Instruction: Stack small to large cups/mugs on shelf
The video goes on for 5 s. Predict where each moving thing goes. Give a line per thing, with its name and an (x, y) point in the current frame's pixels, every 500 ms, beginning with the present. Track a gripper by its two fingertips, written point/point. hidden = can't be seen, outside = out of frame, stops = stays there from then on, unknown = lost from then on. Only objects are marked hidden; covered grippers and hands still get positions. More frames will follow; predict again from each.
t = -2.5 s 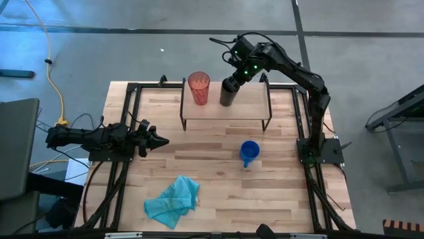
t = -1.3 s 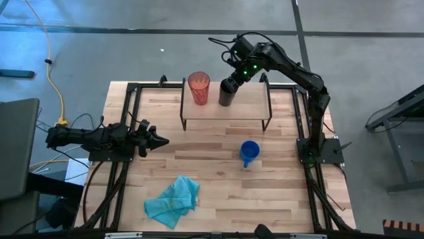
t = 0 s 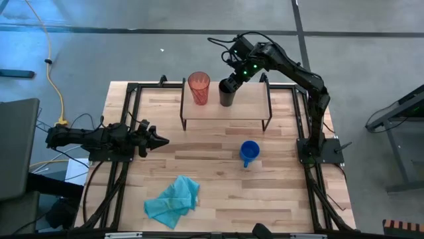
robot's left gripper: (169, 142)/(169, 143) (169, 142)/(169, 143) (169, 142)/(169, 143) (169, 142)/(169, 143) (169, 141)/(168, 142) (170, 151)/(170, 152) (191, 153)/(190, 155) (208, 164)/(207, 165) (203, 173)/(203, 175) (209, 171)/(209, 172) (234, 176)/(234, 177)
robot's right gripper: (230, 84)/(232, 82) (230, 85)/(231, 83) (228, 84)/(233, 79) (232, 77)/(236, 72) (249, 80)/(253, 74) (254, 92)/(257, 85) (253, 106)/(255, 97) (256, 122)/(259, 113) (249, 157)/(255, 151) (241, 170)/(247, 164) (248, 153)/(254, 145)

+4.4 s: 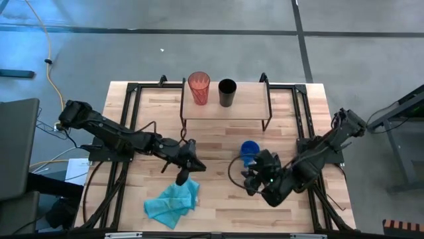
robot's left gripper: (205, 170)/(205, 171) (231, 175)/(231, 176) (239, 176)/(239, 178) (244, 183)/(244, 184) (227, 211)/(227, 213) (216, 202)/(215, 204) (210, 179)/(209, 181) (205, 170)/(205, 171) stops
robot's right gripper: (241, 172)/(247, 167) (245, 159)/(251, 151) (254, 145)/(260, 136) (253, 147)/(260, 138) (261, 168)/(268, 162) (247, 176)/(252, 173) (240, 168)/(246, 167) (239, 164)/(246, 164) (248, 165)/(256, 165) (247, 162)/(255, 162) (246, 160)/(254, 160)

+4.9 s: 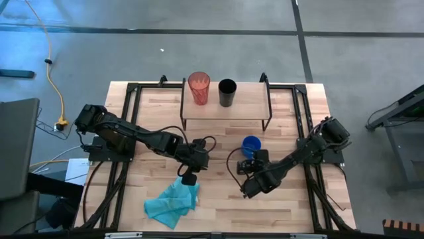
blue mug: (251, 147) (249, 146) (255, 147) (262, 148) (269, 149) (269, 149) (268, 150) (268, 149) (268, 148) (267, 148) (264, 149)
robot's left gripper: (207, 168)/(207, 169) (206, 168)/(206, 169) (206, 168)/(205, 169) (205, 168)/(205, 169) (207, 169)/(206, 170) (211, 177)/(210, 178) (213, 177)/(212, 179) (220, 173)/(220, 174) stops
robot's right gripper: (247, 161)/(255, 161) (247, 157)/(250, 157) (249, 157)/(249, 157) (250, 157)/(254, 157) (263, 157)/(272, 157) (269, 155)/(278, 155) (276, 150)/(285, 150) (276, 145)/(285, 145) (277, 141)/(285, 142) (273, 144)/(280, 145) (271, 144)/(279, 146)

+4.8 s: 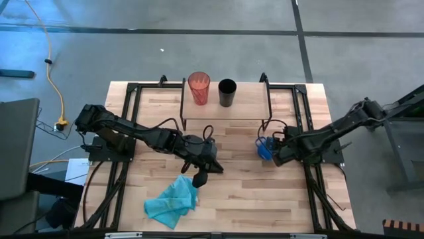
blue mug: (266, 149) (261, 150) (255, 150) (252, 151) (252, 151) (243, 152) (235, 147) (235, 147) (235, 147) (234, 148) (230, 149)
robot's left gripper: (223, 171)/(223, 172) (221, 173)/(221, 175) (220, 174)/(220, 176) (220, 175)/(220, 176) (219, 176)/(218, 177) (218, 177)/(217, 178) (219, 169)/(219, 170) (223, 157)/(223, 158) (225, 146)/(226, 147) (223, 156)/(224, 157) (224, 157)/(225, 158)
robot's right gripper: (273, 144)/(280, 145) (270, 145)/(278, 146) (259, 152)/(266, 154) (261, 148)/(268, 147) (259, 147)/(266, 146) (253, 151)/(260, 151) (246, 154)/(253, 153) (242, 147)/(248, 145) (243, 138)/(249, 137) (242, 139)/(249, 138) (235, 143)/(241, 142)

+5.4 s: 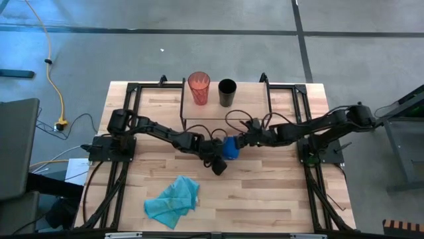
blue mug: (229, 148) (230, 148) (230, 148) (230, 149) (231, 150) (232, 152) (230, 152) (226, 157) (224, 158) stops
robot's left gripper: (221, 163)/(222, 164) (221, 164)/(222, 165) (224, 164)/(224, 165) (224, 164)/(224, 164) (223, 164)/(224, 165) (224, 161)/(225, 161) (223, 164)/(224, 165) (219, 170)/(220, 171) (213, 177)/(214, 178) (206, 167)/(207, 168) (202, 163)/(203, 165)
robot's right gripper: (233, 138)/(238, 136) (234, 131)/(241, 130) (234, 134)/(240, 134) (230, 139)/(236, 140) (228, 145)/(233, 144) (227, 155)/(233, 154) (229, 152)/(235, 150) (230, 153)/(236, 151) (233, 153)/(240, 151) (230, 156)/(236, 153) (231, 160)/(235, 158)

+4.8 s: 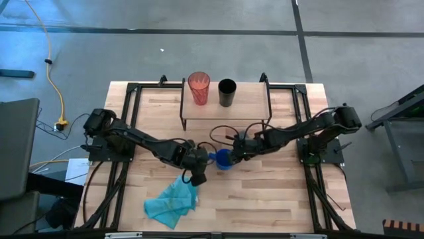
blue mug: (223, 159) (223, 159) (223, 159) (229, 158) (235, 157) (240, 157) (249, 134) (260, 118) (262, 107) (260, 103) (259, 101)
robot's left gripper: (203, 163)/(203, 165) (202, 163)/(203, 165) (202, 163)/(203, 164) (201, 162)/(202, 164) (197, 160)/(197, 161) (188, 156)/(188, 158) (177, 144)/(177, 146) (174, 126)/(175, 127) (181, 131)/(182, 133) stops
robot's right gripper: (230, 159)/(234, 157) (231, 159)/(236, 158) (230, 159)/(234, 159) (230, 161)/(233, 161) (235, 162)/(236, 162) (248, 150)/(248, 150) (253, 125)/(253, 125) (262, 109)/(262, 109) (264, 96)/(264, 96) (260, 94)/(260, 94) (259, 91)/(259, 91)

